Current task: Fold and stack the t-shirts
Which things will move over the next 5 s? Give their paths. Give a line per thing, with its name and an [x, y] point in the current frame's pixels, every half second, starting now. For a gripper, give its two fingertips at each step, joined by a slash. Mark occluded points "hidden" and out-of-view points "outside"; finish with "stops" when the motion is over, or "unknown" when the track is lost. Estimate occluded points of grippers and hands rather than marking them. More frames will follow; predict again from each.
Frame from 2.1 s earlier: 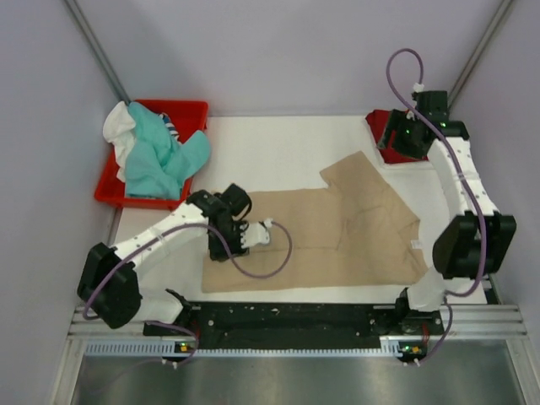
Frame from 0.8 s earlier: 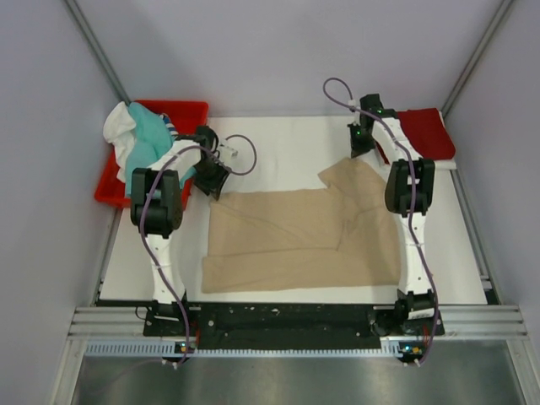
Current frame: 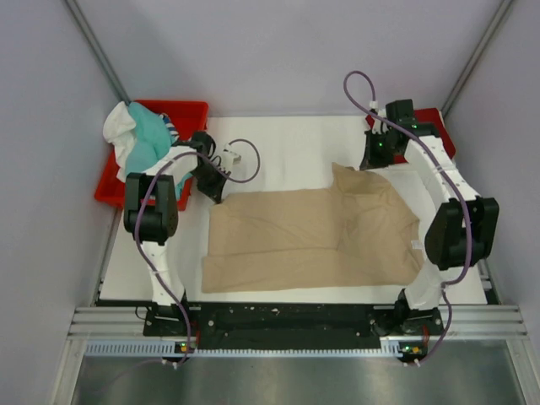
tan t-shirt: [319, 235] [316, 246] [321, 251] [319, 252] [318, 253] [317, 254] [317, 254] [317, 254] [320, 248] [319, 245] [310, 240]
robot's left gripper: [220, 202]/[220, 202] [211, 211]/[211, 211] [210, 238]/[210, 238] [208, 239]/[208, 240] [202, 227]/[205, 233] [209, 233]/[213, 238] [210, 232]/[213, 237] [208, 229]/[212, 234] [212, 230]/[217, 235] [205, 233]/[211, 238] [210, 252]/[212, 257]
robot's right gripper: [362, 168]/[362, 168] [392, 208]/[393, 208] [405, 234]/[406, 235] [400, 255]/[403, 261] [399, 223]/[399, 224] [369, 226]/[370, 226] [348, 262]/[348, 262] [355, 232]/[356, 233] [394, 213]/[395, 213] [404, 202]/[404, 202] [398, 205]/[398, 205]

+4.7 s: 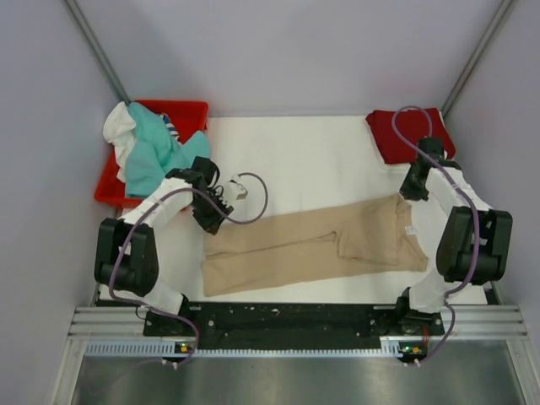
tan t-shirt: [319, 245] [303, 235] [286, 226] [285, 226] [287, 220] [291, 208] [291, 208] [291, 208] [292, 210] [296, 203] [298, 190]
robot's left gripper: [212, 229]/[216, 234] [205, 256]/[208, 260] [210, 254]/[213, 261] [201, 239]/[205, 244] [209, 258]/[212, 264] [232, 258]/[234, 269] [234, 271]/[231, 285] [232, 269]/[228, 285] [232, 275]/[232, 275] [241, 255]/[241, 255] [262, 198]/[262, 198]
robot's right gripper: [406, 198]/[407, 198] [378, 198]/[379, 198] [337, 156]/[338, 156] [358, 173]/[359, 173] [340, 166]/[340, 167] [329, 135]/[337, 138] [302, 230]/[307, 209] [299, 296]/[290, 276] [292, 300]/[291, 299] [298, 268]/[298, 267] [312, 209]/[313, 208]

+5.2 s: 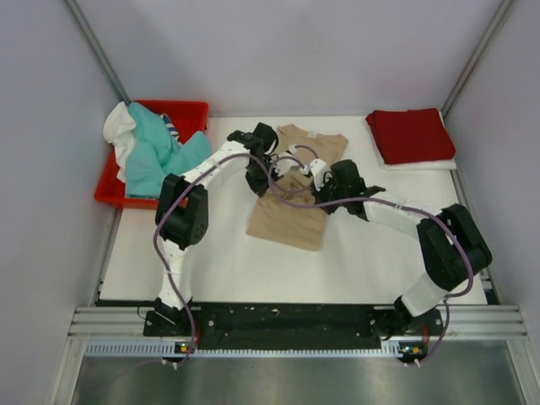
tan t-shirt: [299, 187] [299, 187] [299, 187] [299, 187] [298, 189] [295, 200] [282, 236] [281, 236] [284, 226] [286, 217] [286, 216]
robot's left gripper: [262, 196]/[262, 196] [261, 188]/[264, 193] [251, 174]/[257, 189] [252, 222]/[250, 241] [253, 224]/[253, 232] [245, 245]/[245, 245] [223, 270]/[223, 270] [240, 216]/[240, 216] [258, 188]/[258, 188] [252, 151]/[257, 158] [257, 178]/[268, 188]
robot's right gripper: [317, 202]/[317, 202] [320, 196]/[325, 192] [327, 196]/[346, 178] [316, 251]/[317, 234] [314, 247]/[313, 244] [313, 260]/[313, 259] [308, 283]/[308, 282] [322, 229]/[323, 229] [326, 209]/[327, 209] [332, 181]/[338, 180] [323, 202]/[341, 205]

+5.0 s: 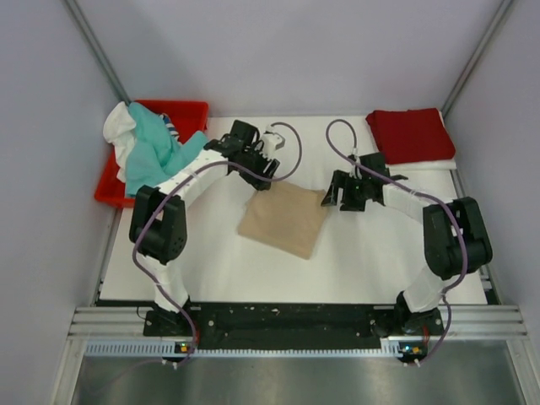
tan t-shirt: [286, 216] [282, 209] [280, 207] [290, 198] [318, 184] [322, 188] [322, 188] [317, 203] [314, 218] [316, 225] [316, 225]
robot's left gripper: [257, 177]/[269, 187] [254, 185]/[260, 186] [257, 186]/[257, 186] [232, 172]/[253, 177] [225, 157]/[246, 166] [265, 185]/[282, 196] [290, 194]/[300, 208] [283, 206]/[291, 219] [270, 231]/[277, 248] [276, 183]/[289, 192] [286, 190]/[292, 194]
robot's right gripper: [322, 204]/[339, 208] [307, 191]/[319, 197] [306, 190]/[307, 190] [311, 173]/[312, 173] [330, 155]/[331, 155] [335, 167]/[346, 165] [353, 173]/[359, 173] [337, 213]/[339, 214] [336, 237]/[344, 238] [345, 190]/[356, 193] [348, 197]/[350, 197]

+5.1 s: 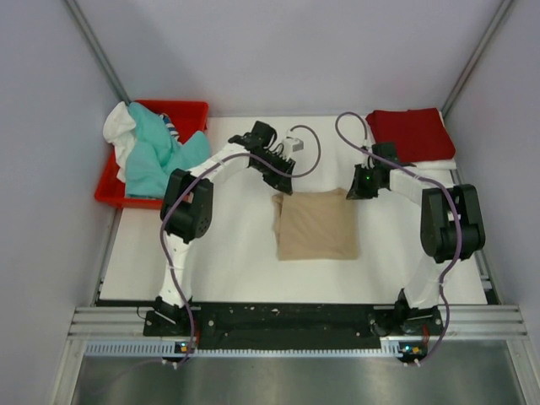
tan t-shirt: [316, 225] [316, 224] [312, 222] [310, 218] [313, 214] [313, 213] [311, 212] [311, 212] [314, 205] [333, 190] [360, 162]
robot's left gripper: [288, 190]/[291, 193] [287, 193]/[287, 193] [274, 193]/[274, 193] [273, 190]/[273, 190] [278, 186]/[278, 186] [282, 176]/[282, 176] [280, 181]/[281, 182] [280, 181]/[281, 182] [272, 169]/[283, 175] [247, 151]/[267, 164] [245, 154]/[264, 168]
robot's right gripper: [348, 197]/[350, 197] [348, 191]/[349, 191] [334, 180]/[335, 180] [336, 186]/[337, 186] [342, 177]/[342, 177] [346, 182]/[347, 182] [339, 184]/[357, 188] [334, 193]/[343, 197] [339, 187]/[339, 188] [351, 167]/[352, 167] [374, 136]/[375, 136]

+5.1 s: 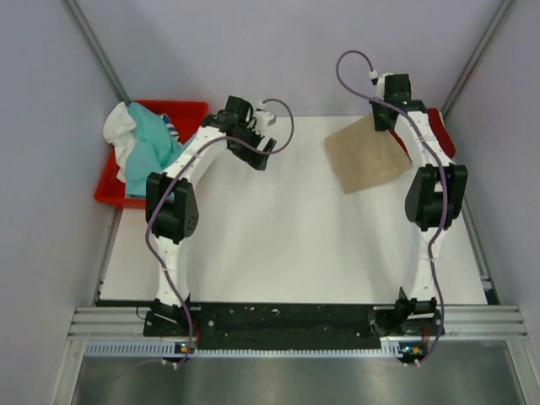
tan t-shirt: [368, 154] [386, 139] [392, 134] [397, 128] [403, 122] [410, 123] [419, 128] stops
robot's left gripper: [245, 154]/[264, 168] [243, 157]/[262, 171] [243, 157]/[262, 171] [242, 157]/[261, 171] [242, 158]/[261, 172] [241, 160]/[260, 174] [239, 162]/[258, 176] [240, 165]/[258, 179] [240, 173]/[258, 187] [232, 167]/[250, 183] [203, 180]/[228, 192]
robot's right gripper: [380, 127]/[381, 126] [397, 106]/[398, 106] [404, 96]/[405, 95] [406, 91]/[407, 90] [413, 78]/[414, 77] [425, 80]/[426, 79] [429, 98]/[432, 95] [436, 87]/[466, 72] [397, 121]/[403, 119] [382, 145]/[392, 143] [356, 170]/[381, 162]

